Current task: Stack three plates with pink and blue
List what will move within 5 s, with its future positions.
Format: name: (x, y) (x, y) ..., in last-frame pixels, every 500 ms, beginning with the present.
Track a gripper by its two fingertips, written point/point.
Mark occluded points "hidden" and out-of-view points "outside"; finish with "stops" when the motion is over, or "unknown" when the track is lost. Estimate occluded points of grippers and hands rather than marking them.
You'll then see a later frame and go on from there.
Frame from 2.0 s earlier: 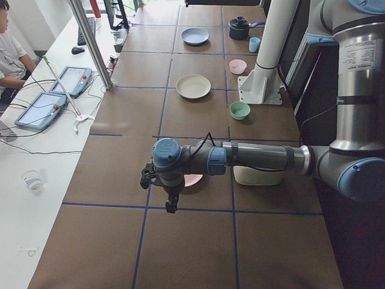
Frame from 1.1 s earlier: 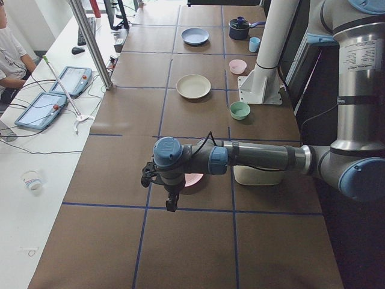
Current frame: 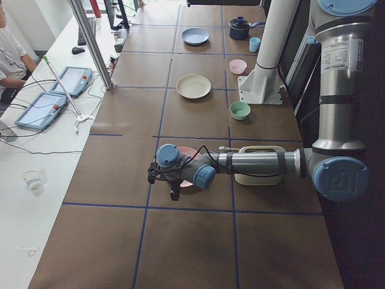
pink plate: (183, 167) (183, 167) (181, 150) (178, 121) (179, 105) (185, 97) (190, 89) (192, 85) stops
blue plate: (195, 36) (195, 36) (195, 36) (195, 36) (195, 36) (195, 36) (195, 36) (195, 36) (194, 37) (191, 40) (189, 44)
robot's left gripper: (178, 197)/(181, 178) (178, 196)/(180, 179) (178, 190)/(179, 183) (170, 152)/(170, 151) (183, 99)/(183, 99) (192, 92)/(193, 88) (188, 95)/(190, 82) (181, 96)/(182, 81) stops
robot's right gripper: (188, 9)/(187, 5) (188, 10)/(187, 6) (188, 10)/(187, 6) (188, 10)/(187, 6) (188, 10)/(186, 7) (188, 11)/(187, 8) (188, 13)/(187, 10) (191, 24)/(190, 21) (192, 31)/(193, 28) (193, 33)/(193, 32) (189, 36)/(189, 36)

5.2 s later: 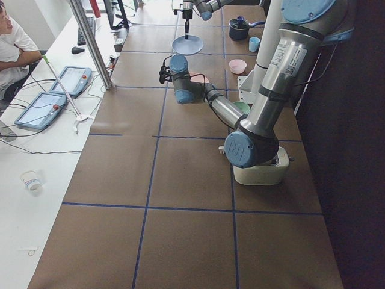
blue plate: (188, 45) (190, 63) (192, 80) (192, 85) stops
robot's left gripper: (181, 95)/(183, 80) (180, 94)/(182, 79) (180, 94)/(182, 79) (172, 106)/(174, 91) (155, 136)/(160, 121) (138, 170)/(148, 153) (145, 197)/(154, 177) (163, 202)/(169, 181) (166, 201)/(171, 180) (167, 202)/(172, 181) (173, 206)/(178, 185)
robot's right gripper: (186, 41)/(186, 41) (190, 61)/(190, 61) (193, 70)/(193, 70) (183, 55)/(184, 54) (175, 30)/(174, 27) (177, 10)/(175, 5) (182, 3)/outside (191, 4)/outside (193, 4)/outside stops

